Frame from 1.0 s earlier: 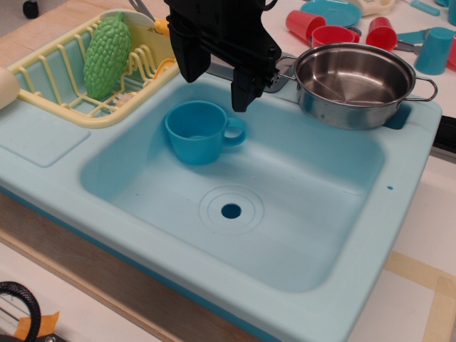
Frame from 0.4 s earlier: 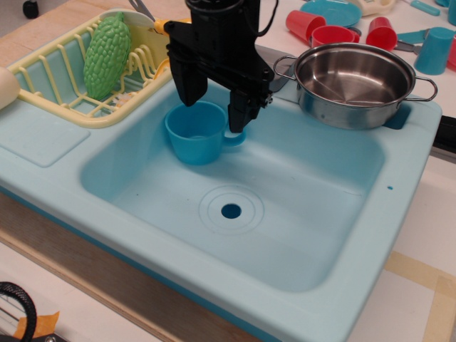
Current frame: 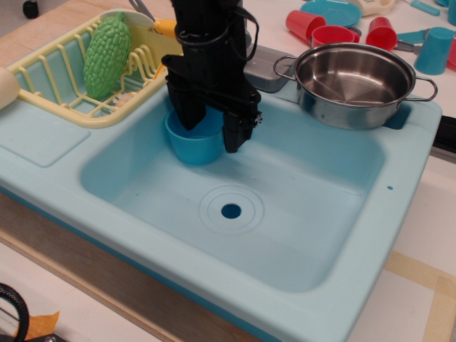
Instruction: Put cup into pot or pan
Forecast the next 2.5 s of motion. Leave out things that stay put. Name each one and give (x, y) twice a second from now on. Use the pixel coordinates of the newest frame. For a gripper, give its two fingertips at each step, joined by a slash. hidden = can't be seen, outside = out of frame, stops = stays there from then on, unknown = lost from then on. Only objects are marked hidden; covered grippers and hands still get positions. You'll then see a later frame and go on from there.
blue plastic cup with handle: (200, 133) (198, 133) (190, 133) (238, 65) (358, 0) (353, 60)
black robot gripper: (190, 129)/(232, 152) (196, 148)/(222, 163) (202, 148)/(212, 155) (251, 89)/(263, 96) (368, 22)/(380, 29) (362, 20)/(389, 34)

